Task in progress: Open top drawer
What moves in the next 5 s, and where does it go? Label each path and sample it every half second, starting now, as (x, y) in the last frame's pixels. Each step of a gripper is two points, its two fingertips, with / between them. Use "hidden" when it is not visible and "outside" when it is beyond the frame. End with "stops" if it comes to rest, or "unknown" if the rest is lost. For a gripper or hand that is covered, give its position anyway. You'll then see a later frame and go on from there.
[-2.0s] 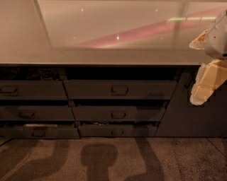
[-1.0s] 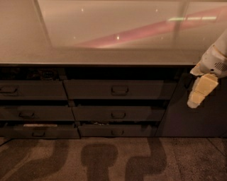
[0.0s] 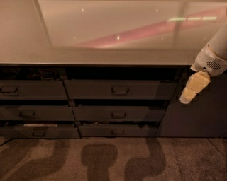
robot gripper with yellow fingers: (191, 69)/(183, 102) (193, 70)/(184, 103) (184, 72)/(182, 108) (175, 74)/(181, 112) (172, 75)/(184, 115) (180, 88)/(191, 137) (184, 93)/(194, 145) (182, 88)/(190, 135) (181, 85)/(187, 126) (181, 86)/(189, 127) (180, 90)/(192, 128)

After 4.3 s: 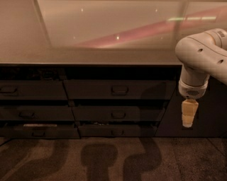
robot gripper with yellow fingers: (181, 85)/(187, 126) (180, 89)/(191, 128) (179, 90)/(192, 128) (178, 88)/(191, 127) (180, 83)/(189, 121) (180, 79)/(187, 118) (179, 79)/(185, 117) (177, 78)/(181, 112) (176, 78)/(181, 111) (175, 80)/(182, 112) (173, 81)/(184, 112)

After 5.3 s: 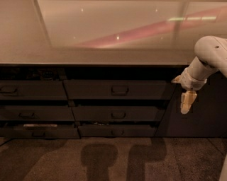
robot gripper with yellow fingers: (172, 82)/(184, 112) (165, 78)/(175, 106) (163, 76)/(172, 104) (162, 79)/(172, 107) (160, 83)/(171, 112) (161, 84)/(171, 114) (161, 86)/(171, 118) (161, 84)/(171, 116) (161, 80)/(170, 111) (163, 80)/(171, 110) (163, 79)/(171, 110)

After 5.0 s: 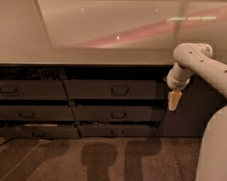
dark gray drawer with metal handle: (120, 88) (120, 88) (120, 88) (120, 88) (120, 88) (120, 89) (120, 89) (120, 91) (120, 94) (120, 96) (120, 97)
robot gripper with yellow fingers: (163, 79)/(171, 110) (163, 79)/(169, 105) (163, 79)/(166, 97) (163, 79)/(165, 94) (163, 79)/(165, 93) (164, 80)/(166, 94) (164, 81)/(166, 93) (165, 83)/(167, 92) (166, 87)/(168, 90) (167, 89)/(168, 92) (167, 92)/(169, 94)

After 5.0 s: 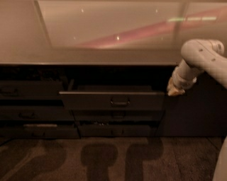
robot gripper with yellow fingers: (167, 92)/(169, 94) (171, 100)/(172, 103) (172, 117)/(174, 121) (172, 129)/(174, 132) (168, 119)/(170, 122) (170, 105)/(171, 108) (169, 104)/(171, 107) (169, 101)/(171, 105) (168, 96)/(169, 100) (167, 91)/(168, 94) (166, 90)/(167, 93)

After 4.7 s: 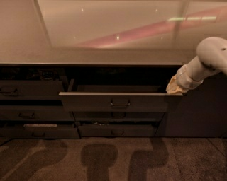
robot gripper with yellow fingers: (166, 89)/(168, 92) (166, 91)/(167, 94) (165, 92)/(167, 95) (165, 86)/(167, 89) (165, 83)/(167, 86) (165, 83)/(167, 86) (164, 83)/(166, 86) (165, 86)/(167, 88) (166, 88)/(168, 90) stops

